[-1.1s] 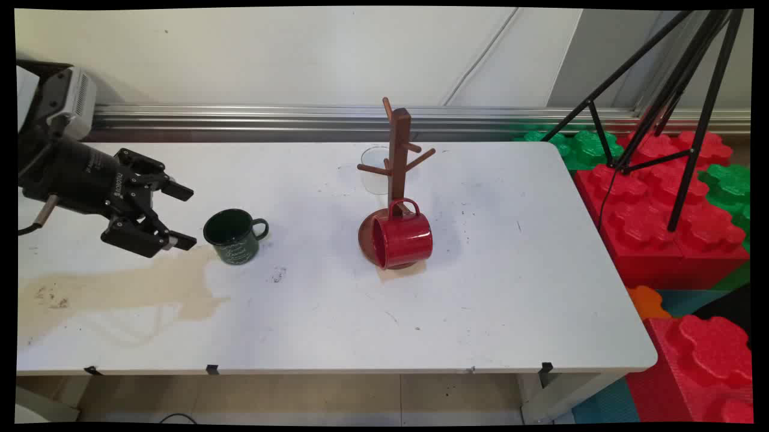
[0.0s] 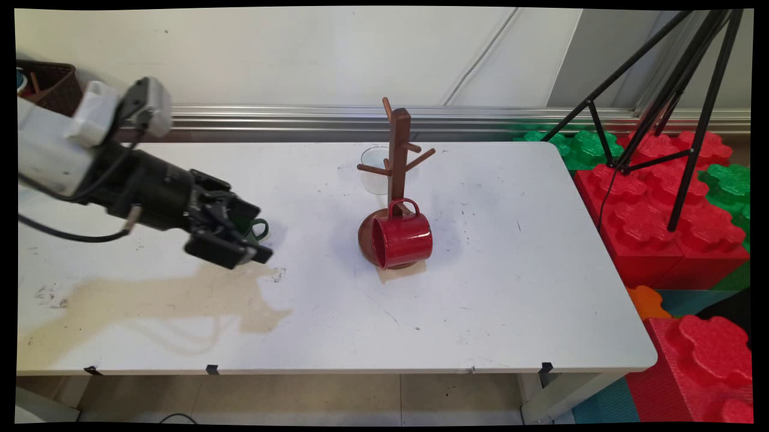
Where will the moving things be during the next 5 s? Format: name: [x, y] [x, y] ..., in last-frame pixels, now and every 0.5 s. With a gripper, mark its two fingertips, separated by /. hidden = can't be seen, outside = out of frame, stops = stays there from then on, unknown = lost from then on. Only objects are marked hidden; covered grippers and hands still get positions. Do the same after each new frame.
black robot gripper: [270, 256]/[258, 212] [310, 256]/[293, 218] [341, 255]/[319, 220] [367, 257]/[343, 226] [386, 260]/[363, 232] [399, 263]/[380, 237] [407, 263]/[389, 240] [408, 259]/[398, 248] [405, 257]/[400, 250] [401, 256]/[398, 250] [399, 261]/[396, 255]

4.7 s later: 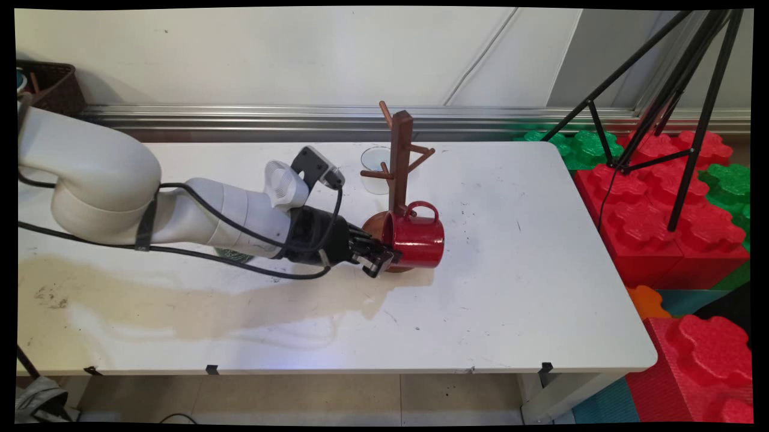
red mug: [415, 239] [416, 244] [406, 254] [367, 244] [322, 226] [294, 209] [285, 188] [284, 158] [273, 149] [254, 147] [238, 157]
black robot gripper: [400, 257]/[398, 251] [398, 262]/[395, 256] [386, 274]/[386, 267] [347, 263]/[347, 255] [301, 243]/[302, 236] [273, 224]/[274, 218] [264, 198]/[267, 192] [266, 165]/[269, 159] [257, 156]/[260, 150] [240, 154]/[243, 148] [225, 164]/[229, 158]

